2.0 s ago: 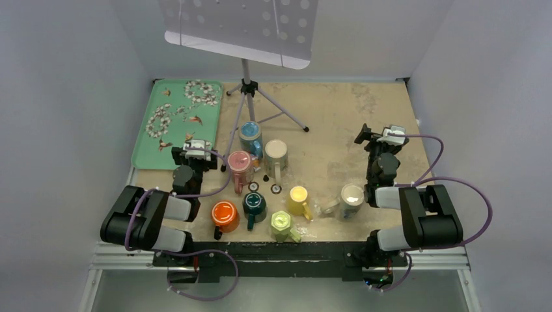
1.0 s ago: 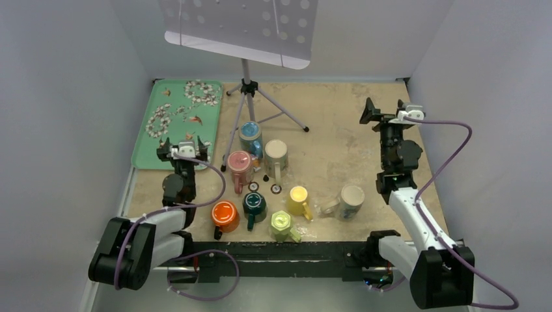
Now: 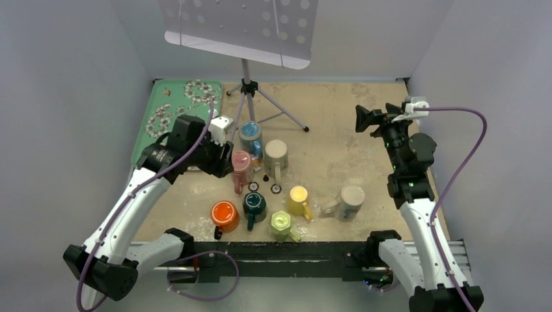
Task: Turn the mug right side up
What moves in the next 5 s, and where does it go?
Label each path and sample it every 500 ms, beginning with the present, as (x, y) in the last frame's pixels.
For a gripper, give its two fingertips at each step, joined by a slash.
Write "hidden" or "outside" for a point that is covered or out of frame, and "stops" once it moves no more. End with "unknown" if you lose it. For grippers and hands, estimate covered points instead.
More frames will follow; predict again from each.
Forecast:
pink mug: (241, 169) (241, 169) (242, 166) (246, 158) (249, 150) (234, 170) stops
robot's left gripper: (222, 163)/(233, 169) (226, 179)/(238, 183) (231, 176)/(243, 179) (237, 173)/(240, 174) (237, 161)/(241, 162) (239, 162)/(242, 164) (240, 157)/(243, 158) stops
robot's right gripper: (357, 105)/(385, 103) (358, 117)/(385, 116) (359, 119)/(385, 119) (359, 119)/(386, 119) (344, 130)/(368, 124) (324, 140)/(344, 130) (304, 154)/(322, 136) (249, 189)/(263, 164) (231, 189)/(254, 171) (226, 199)/(252, 189) (240, 188)/(264, 182)

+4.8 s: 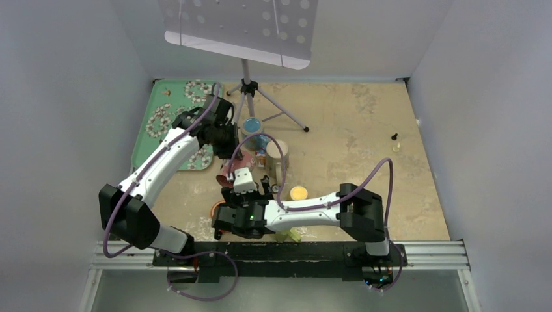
robot's left gripper: (238, 158)/(242, 157) (240, 158)/(243, 157) (239, 162)/(242, 161) (241, 162)/(243, 162) (243, 163)/(245, 162) (246, 157)/(248, 157) (237, 161)/(248, 159) (230, 144)/(245, 147) (221, 154)/(232, 162) (225, 155)/(233, 163) (218, 161)/(229, 170)
robot's right gripper: (240, 191)/(265, 185) (233, 183)/(257, 176) (234, 185)/(259, 175) (217, 192)/(243, 181) (227, 182)/(251, 175) (243, 178)/(246, 177) (249, 178)/(250, 178) (244, 176)/(246, 175) stops

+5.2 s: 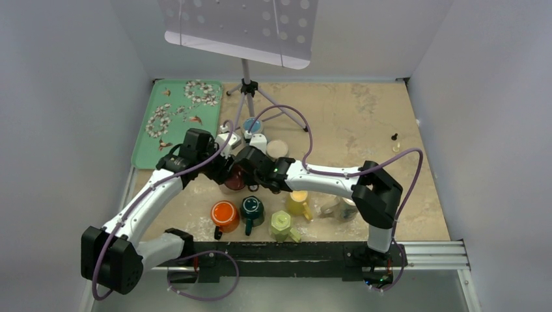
pink mug: (234, 178) (225, 178) (195, 160) (193, 119) (198, 116) (198, 116) (198, 116) (198, 116) (198, 116) (198, 118) (200, 130)
green floral tray: (179, 124) (179, 124) (179, 124) (179, 124) (179, 124) (179, 124) (179, 124) (179, 124) (179, 124) (180, 126) (181, 137)
robot's left gripper: (220, 166)/(231, 175) (220, 169)/(220, 169) (184, 153)/(185, 153) (181, 111)/(182, 111) (184, 113)/(192, 112) (165, 110)/(183, 119) (188, 157)/(190, 175) (192, 159)/(192, 174) (194, 161)/(191, 171) (174, 157)/(171, 170) (172, 171)/(172, 172)
robot's right gripper: (245, 175)/(247, 175) (235, 171)/(253, 170) (247, 157)/(269, 154) (261, 169)/(284, 165) (262, 171)/(286, 168) (265, 170)/(289, 165) (269, 171)/(292, 165) (270, 172)/(293, 166) (271, 170)/(294, 165) (275, 170)/(299, 164) (279, 170)/(303, 165)

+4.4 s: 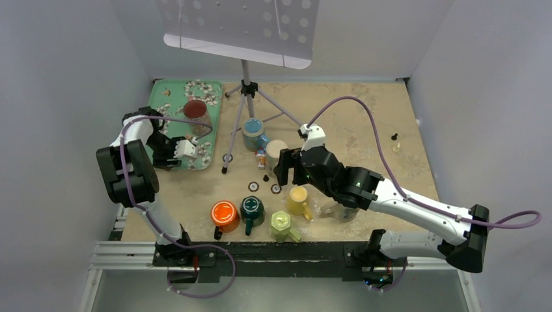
pink mug: (198, 116) (199, 129) (201, 141) (202, 153) stops
green floral tray: (179, 124) (181, 136) (183, 147) (183, 158) stops
tripod music stand: (245, 71) (245, 71) (245, 71) (245, 71) (245, 71) (245, 71) (245, 71) (251, 64) (261, 56) (282, 48) (332, 46)
blue mug: (253, 134) (253, 134) (253, 134) (253, 134) (253, 134) (253, 134) (253, 134) (253, 134) (253, 134) (257, 135) (282, 138)
robot's left gripper: (174, 156)/(171, 170) (172, 171)/(172, 171) (175, 194)/(175, 194) (173, 213)/(173, 213) (168, 189)/(168, 213) (175, 171)/(183, 194) (179, 168)/(188, 190) stops
robot's right gripper: (275, 169)/(298, 163) (279, 169)/(303, 165) (279, 170)/(303, 165) (281, 167)/(304, 163) (265, 116)/(290, 106) (235, 72)/(262, 66) (230, 54)/(251, 50) (238, 43)/(244, 41) (256, 27)/(262, 27) (280, 18)/(285, 18) (329, 18)/(334, 19)

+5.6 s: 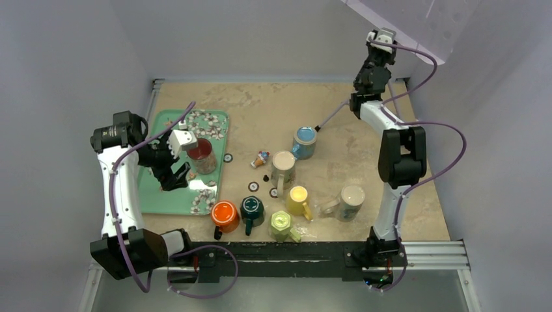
pink mug: (202, 155) (202, 155) (202, 155) (202, 155) (202, 155) (195, 146) (184, 131) (175, 119) stops
tripod music stand: (390, 52) (402, 58) (407, 60) stops
robot's left gripper: (178, 162)/(188, 184) (177, 159)/(188, 181) (177, 158)/(189, 180) (182, 154)/(196, 171) (175, 135)/(193, 143) (186, 146)/(194, 149) (178, 129)/(179, 129) (164, 113)/(164, 113) (153, 108)/(172, 109) (171, 113)/(189, 119) (209, 199)/(211, 222)
robot's right gripper: (393, 29)/(398, 30) (396, 47)/(406, 51) (373, 66)/(403, 74) (351, 96)/(382, 98) (335, 119)/(363, 116) (338, 123)/(366, 120) (339, 124)/(367, 121) (335, 126)/(363, 123) (302, 149)/(328, 144) (286, 136)/(310, 139) (289, 139)/(314, 142)

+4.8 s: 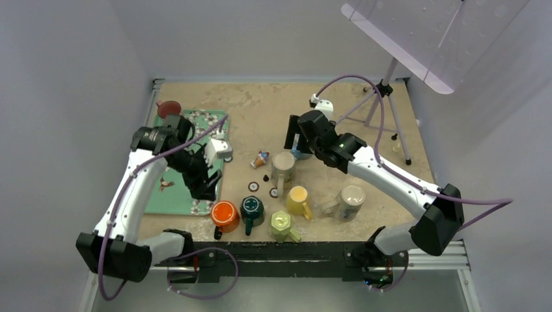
orange mug: (224, 217) (231, 201) (237, 185) (238, 180) (237, 178) (236, 177) (231, 169) (233, 157) (243, 144) (250, 141) (252, 141)
robot's left gripper: (209, 180)/(215, 198) (216, 204)/(217, 229) (220, 176)/(229, 198) (224, 166)/(233, 188) (251, 179)/(234, 197) (251, 180)/(239, 191) (244, 177)/(243, 178) (243, 138)/(242, 141) (254, 119)/(255, 121) (259, 113)/(259, 115) (261, 116)/(261, 118)
robot's right gripper: (288, 139)/(313, 142) (288, 140)/(313, 143) (292, 142)/(317, 145) (296, 146)/(321, 149) (297, 147)/(322, 150) (302, 151)/(327, 154) (302, 151)/(327, 153) (295, 146)/(320, 142) (278, 150)/(292, 131) (265, 150)/(274, 129) (259, 133)/(261, 123)

